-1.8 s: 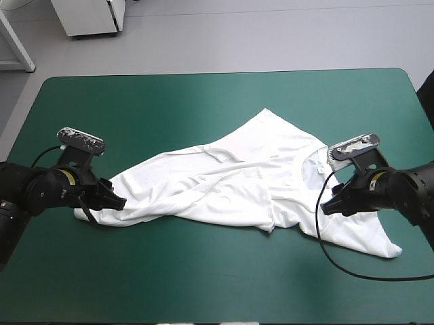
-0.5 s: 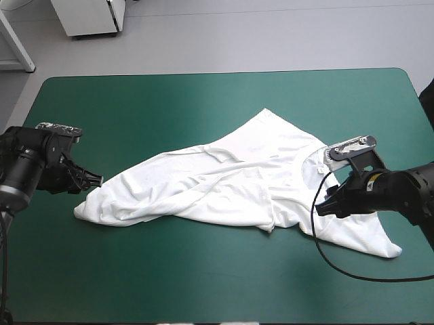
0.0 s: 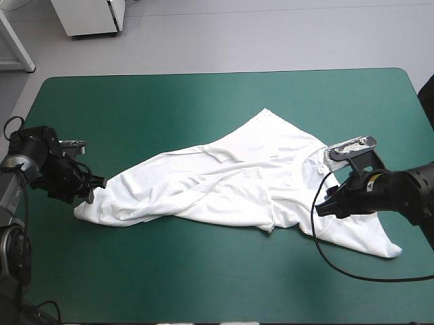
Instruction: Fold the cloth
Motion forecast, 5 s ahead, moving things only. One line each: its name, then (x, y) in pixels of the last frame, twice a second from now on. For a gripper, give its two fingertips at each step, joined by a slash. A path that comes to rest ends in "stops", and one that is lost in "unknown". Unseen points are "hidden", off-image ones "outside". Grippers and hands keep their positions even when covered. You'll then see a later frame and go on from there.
white T-shirt: (248, 184) (248, 184) (249, 184) (249, 184) (249, 184) (249, 184) (249, 184) (239, 176) (239, 199) (239, 222) (218, 196)
left gripper: (68, 202)/(90, 202) (75, 206)/(93, 208) (88, 202)/(99, 204) (100, 200)/(104, 201) (102, 199)/(106, 200) (103, 199)/(107, 200) (104, 199)/(108, 200) (100, 166)/(105, 169) (58, 131)/(63, 135) (15, 95)/(20, 101) (79, 91)/(84, 96)
right gripper: (331, 200)/(331, 191) (336, 202)/(336, 192) (356, 228)/(366, 220) (371, 246)/(390, 241) (372, 241)/(395, 240) (370, 244)/(393, 245) (370, 244)/(377, 243) (350, 177)/(355, 174) (383, 130)/(388, 122) (418, 85)/(423, 71) (326, 94)/(329, 89)

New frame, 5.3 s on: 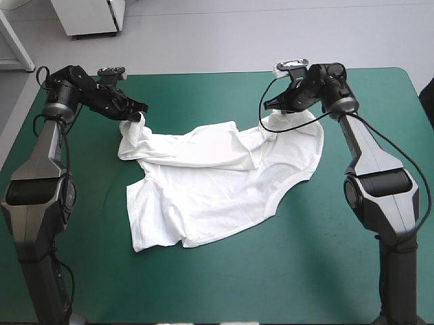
left gripper: (135, 119)/(139, 121) (128, 117)/(144, 119) (113, 131)/(124, 136) (104, 182)/(116, 189) (113, 195)/(125, 202) (124, 189)/(138, 196) (127, 184)/(142, 192) (128, 185)/(141, 193) (136, 191)/(140, 193) (141, 194)/(145, 197) (142, 196)/(146, 198)
right gripper: (282, 112)/(286, 110) (297, 116)/(310, 113) (348, 107)/(354, 98) (356, 152)/(356, 138) (340, 183)/(336, 167) (336, 185)/(330, 167) (334, 184)/(329, 166) (333, 180)/(330, 164) (324, 166)/(332, 156) (314, 157)/(330, 151) (310, 161)/(329, 157)

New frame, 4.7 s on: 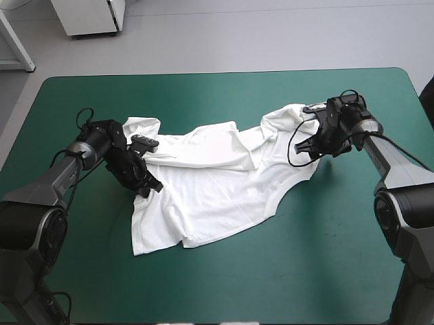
white T-shirt: (218, 175) (218, 175) (217, 174) (215, 166) (223, 138) (233, 132) (234, 173) (223, 176) (216, 157) (210, 169) (210, 171)
left gripper: (142, 195)/(146, 198) (142, 196)/(146, 199) (141, 190)/(145, 193) (128, 146)/(132, 150) (93, 93)/(96, 99) (37, 44)/(41, 52) (18, 59)/(24, 69) (111, 67)/(115, 74) (142, 77)/(145, 82) (155, 93)/(158, 97) (143, 98)/(152, 105)
right gripper: (314, 160)/(332, 156) (307, 162)/(326, 158) (308, 155)/(313, 153) (304, 126)/(308, 123) (335, 68)/(339, 62) (419, 12)/(424, 5) outside (330, 35)/(333, 28) (304, 60)/(307, 55) (300, 93)/(304, 89) (312, 97)/(320, 91)

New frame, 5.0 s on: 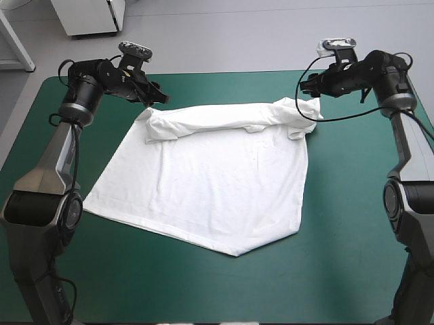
white T-shirt: (210, 171) (210, 171) (210, 171) (210, 171) (210, 171) (210, 171) (210, 171) (211, 171) (209, 170) (211, 151) (210, 131)
left gripper: (142, 98)/(152, 106) (113, 106)/(123, 115) (89, 166)/(104, 171) (81, 196)/(99, 200) (87, 201)/(100, 203) (92, 201)/(99, 203) (96, 200)/(101, 202) (102, 198)/(106, 201) (103, 191)/(108, 193) (93, 145)/(97, 150) outside
right gripper: (312, 97)/(321, 91) (323, 95)/(324, 80) (316, 160)/(313, 143) (312, 187)/(308, 168) (315, 195)/(310, 175) (307, 211)/(313, 199) (297, 223)/(310, 217) (290, 230)/(302, 224) (280, 212)/(285, 209) (286, 137)/(290, 132) (351, 50)/(357, 41)

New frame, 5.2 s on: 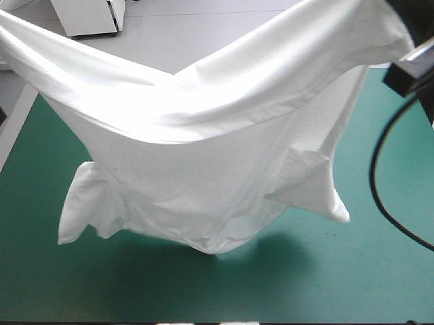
white T-shirt: (207, 125) (247, 152) (225, 86) (238, 26) (241, 80) (242, 101) (240, 128) (238, 155) (241, 177) (244, 192) (244, 194)
left gripper: outside outside outside outside (127, 55)/(130, 59) (126, 92)/(130, 96) (123, 151)/(127, 154) (120, 208)/(124, 211) (118, 250)/(122, 255) (120, 269)/(124, 275) (118, 234)/(127, 240)
right gripper: (400, 17)/(407, 7) outside outside outside (332, 55)/(336, 51) (332, 111)/(337, 108) (340, 158)/(345, 155) (348, 204)/(353, 202) (355, 245)/(360, 242) (360, 262)/(366, 258) (353, 230)/(363, 224)

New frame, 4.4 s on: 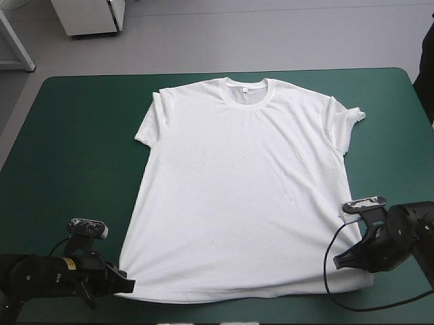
white T-shirt: (244, 192) (244, 193) (243, 195) (243, 196) (243, 196) (243, 196) (243, 196) (243, 195) (241, 193) (236, 168) (224, 119)
left gripper: (120, 274)/(124, 280) (118, 239)/(126, 245) (116, 205)/(128, 210) (122, 188)/(134, 193) (131, 175)/(141, 180) (140, 168)/(146, 171) (145, 169)/(150, 171) (147, 165)/(151, 168) (144, 155)/(148, 157) (120, 115)/(123, 119) (59, 60)/(62, 67)
right gripper: (361, 267)/(367, 263) (354, 234)/(363, 229) (347, 202)/(360, 195) (342, 189)/(357, 182) (337, 181)/(354, 174) (336, 177)/(357, 172) (337, 176)/(361, 175) (328, 166)/(345, 166) (330, 152)/(337, 151) (338, 102)/(342, 99) (360, 51)/(364, 45)

